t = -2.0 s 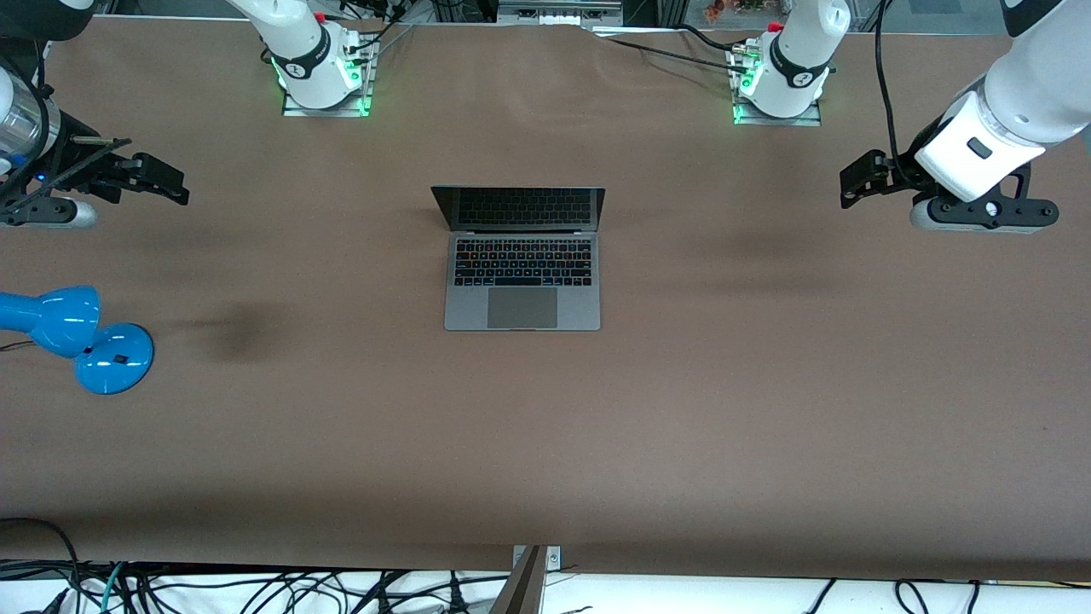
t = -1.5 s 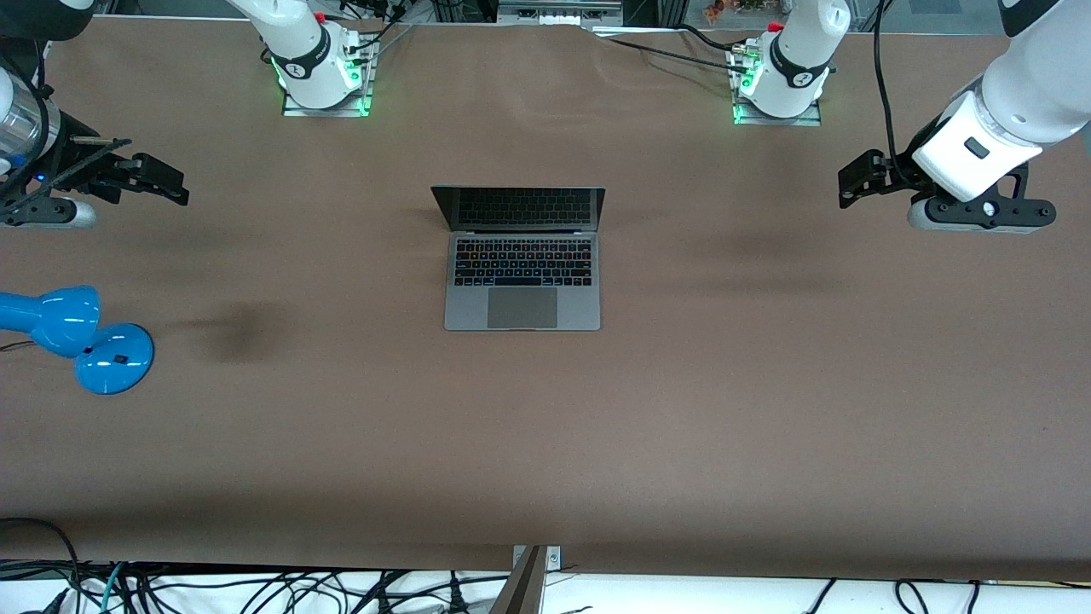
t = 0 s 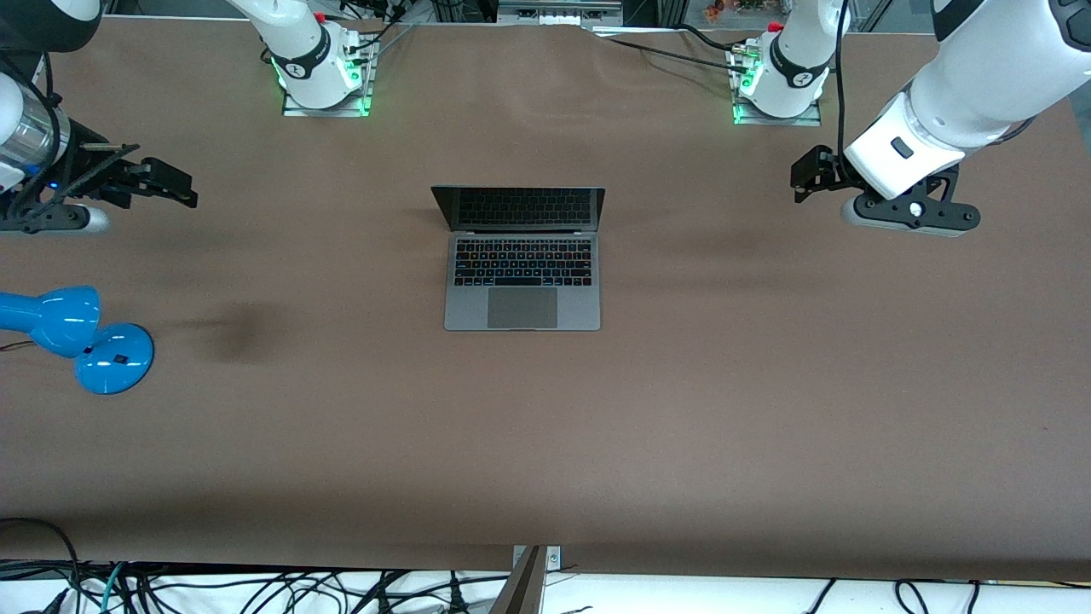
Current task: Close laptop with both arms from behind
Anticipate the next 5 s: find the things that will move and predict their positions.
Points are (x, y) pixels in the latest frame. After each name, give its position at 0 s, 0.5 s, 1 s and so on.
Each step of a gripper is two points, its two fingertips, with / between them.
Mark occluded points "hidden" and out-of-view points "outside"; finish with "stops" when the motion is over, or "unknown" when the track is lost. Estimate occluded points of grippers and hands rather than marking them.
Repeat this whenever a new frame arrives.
robot's left gripper: (798, 197)/(864, 205) (787, 204)/(852, 210) (744, 192)/(809, 193) (681, 172)/(741, 170) (621, 166)/(660, 164) (621, 159)/(621, 159) (606, 168)/(607, 168) (597, 174)/(598, 174) (594, 181)/(594, 180) (594, 192)/(594, 191) (596, 211)/(596, 211)
robot's right gripper: (133, 203)/(194, 202) (230, 208)/(286, 195) (327, 189)/(384, 184) (403, 168)/(437, 169) (438, 160)/(439, 160) (440, 158)/(440, 158) (440, 162)/(441, 162) (434, 178)/(435, 178) (438, 191)/(438, 191) (443, 211)/(443, 211) (436, 227)/(437, 227)

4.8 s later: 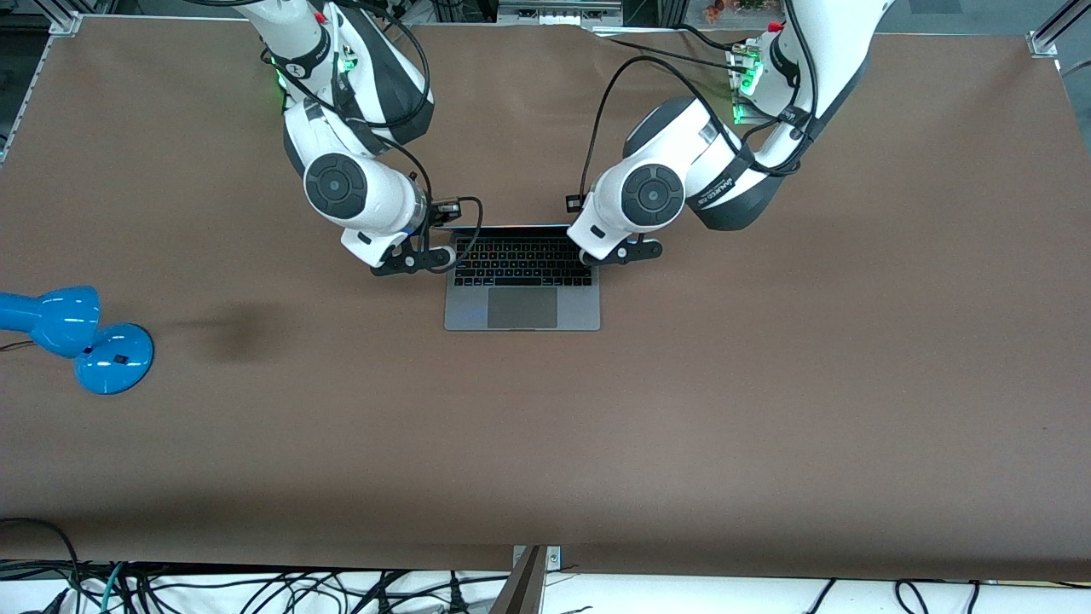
robot's left gripper: (594, 201)/(594, 201) (595, 220)/(595, 220) (594, 239)/(595, 239) (588, 254)/(588, 254) (591, 263)/(592, 263) (589, 275)/(590, 275) (587, 285)/(587, 284) (589, 292)/(590, 292) stops
robot's right gripper: (437, 221)/(438, 221) (438, 241)/(438, 241) (437, 252)/(437, 252) (441, 271)/(442, 271) (446, 284)/(446, 284) (442, 296)/(442, 296) (443, 304)/(444, 304) (446, 311)/(447, 311) (447, 319)/(448, 319) stops

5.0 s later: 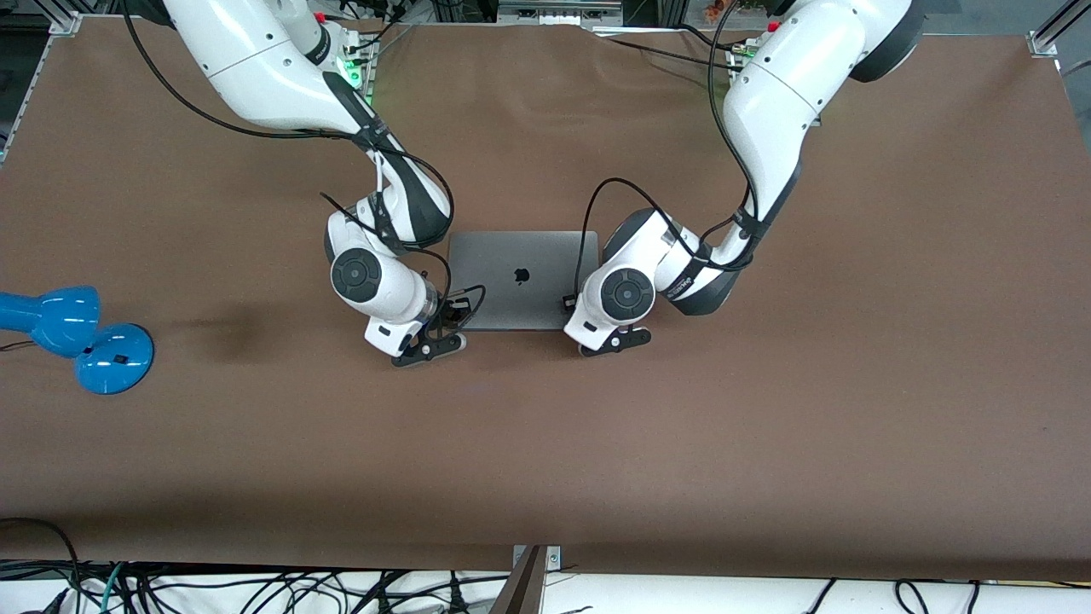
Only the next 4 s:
robot's left gripper: (589, 297)/(590, 297) (588, 301)/(609, 296) (614, 271)/(665, 262) (683, 237)/(744, 230) (787, 234)/(852, 228) (861, 217)/(932, 213) (891, 193)/(961, 196) (909, 186)/(981, 191) (899, 191)/(970, 197)
robot's right gripper: (451, 324)/(452, 324) (440, 306)/(449, 304) (333, 284)/(381, 281) (233, 245)/(297, 245) (145, 213)/(213, 215) (95, 189)/(165, 192) (67, 178)/(139, 177) (79, 181)/(148, 180) (94, 188)/(160, 185)

